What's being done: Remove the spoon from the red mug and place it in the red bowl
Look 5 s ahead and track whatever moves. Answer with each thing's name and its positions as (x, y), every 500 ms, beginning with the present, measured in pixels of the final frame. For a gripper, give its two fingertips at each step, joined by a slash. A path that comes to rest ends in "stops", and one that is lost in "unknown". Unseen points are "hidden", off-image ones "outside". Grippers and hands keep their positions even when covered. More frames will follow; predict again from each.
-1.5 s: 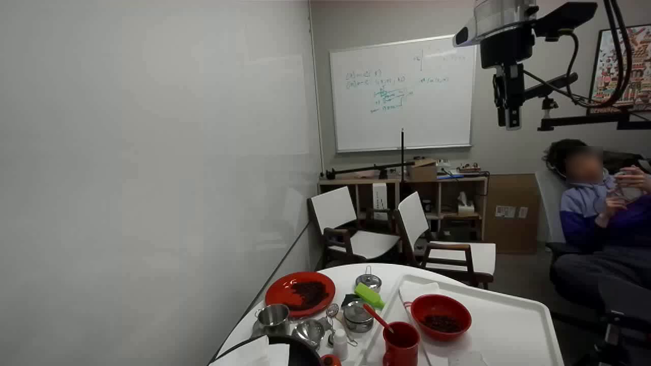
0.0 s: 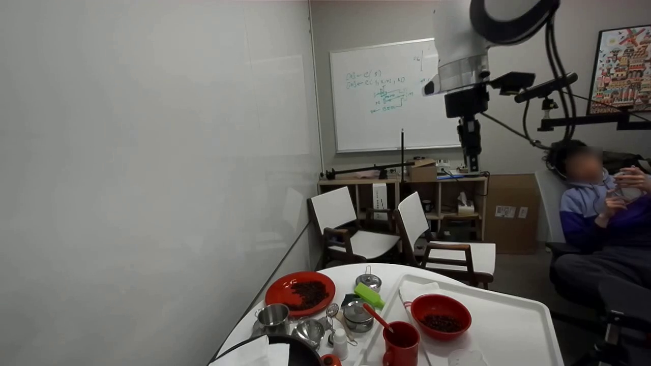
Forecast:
red-handled metal spoon: (389, 328) (389, 328) (389, 329) (391, 335) (389, 336) (383, 332) (377, 329) (373, 316) (370, 284) (379, 263) (398, 283)
gripper: (468, 165)/(472, 175) (423, 223)/(425, 235) (399, 276)/(394, 293) (388, 320)/(381, 341) (374, 330)/(368, 349) (365, 324)/(362, 331) (361, 319)/(360, 321) (358, 311)/(357, 312) (350, 275)/(350, 276) (360, 241)/(359, 242) (380, 262)/(380, 263)

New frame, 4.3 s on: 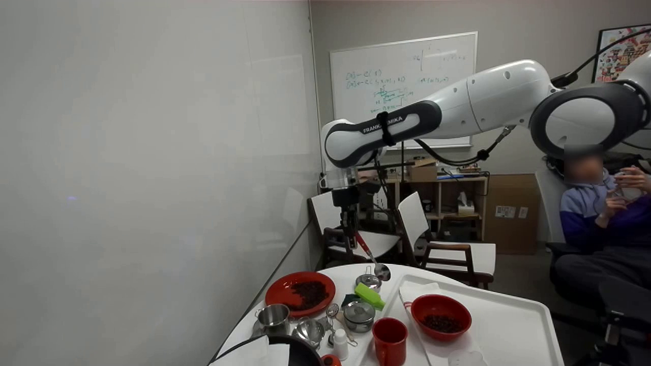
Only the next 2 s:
red-handled metal spoon: (372, 256) (392, 276) (415, 301) (430, 315) (421, 317)
gripper: (355, 249)/(354, 250) (374, 249)/(373, 250) (399, 292)/(398, 293) (420, 306)/(417, 311) (432, 301)/(424, 312)

